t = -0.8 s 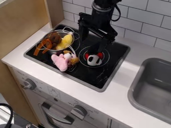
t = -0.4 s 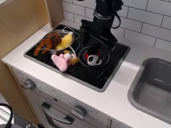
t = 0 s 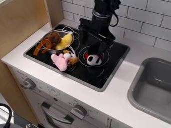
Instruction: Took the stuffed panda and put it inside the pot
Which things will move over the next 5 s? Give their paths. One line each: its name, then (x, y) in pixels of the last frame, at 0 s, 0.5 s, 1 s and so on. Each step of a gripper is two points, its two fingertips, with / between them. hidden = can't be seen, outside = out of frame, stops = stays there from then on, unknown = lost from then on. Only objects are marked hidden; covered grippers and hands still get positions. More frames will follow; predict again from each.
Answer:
stuffed panda: (94, 55) (94, 55) (95, 55) (95, 52) (80, 42) (64, 32) (59, 28) (58, 28) (58, 29) (59, 28) (61, 28)
black robot gripper: (83, 44)/(99, 56) (84, 45)/(100, 57) (89, 50)/(104, 61) (91, 48)/(102, 56) (77, 39)/(87, 45) (63, 30)/(72, 35) (58, 27)/(67, 33) (57, 28)/(66, 34) (57, 29)/(66, 35) (59, 30)/(68, 36) (62, 30)/(71, 37)

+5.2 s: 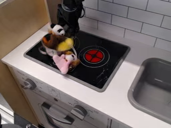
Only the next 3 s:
stuffed panda: (62, 28) (63, 30) (64, 32) stops
steel pot: (57, 45) (58, 47) (60, 49) (60, 50) stops
brown plush toy with orange ribbon: (53, 41) (54, 44) (55, 46) stops
yellow plush duck: (65, 45) (67, 47) (68, 49) (68, 49) (69, 50) stops
pink plush dog: (66, 62) (67, 63) (68, 65) (68, 65) stops
metal wire utensil: (69, 61) (69, 62) (70, 63) (70, 64) stops
black robot gripper: (62, 31)/(72, 38) (62, 31)/(73, 39) (62, 32)/(74, 40) (63, 31)/(75, 41) (65, 27)/(77, 36) (66, 25)/(78, 33) (66, 23)/(79, 32)

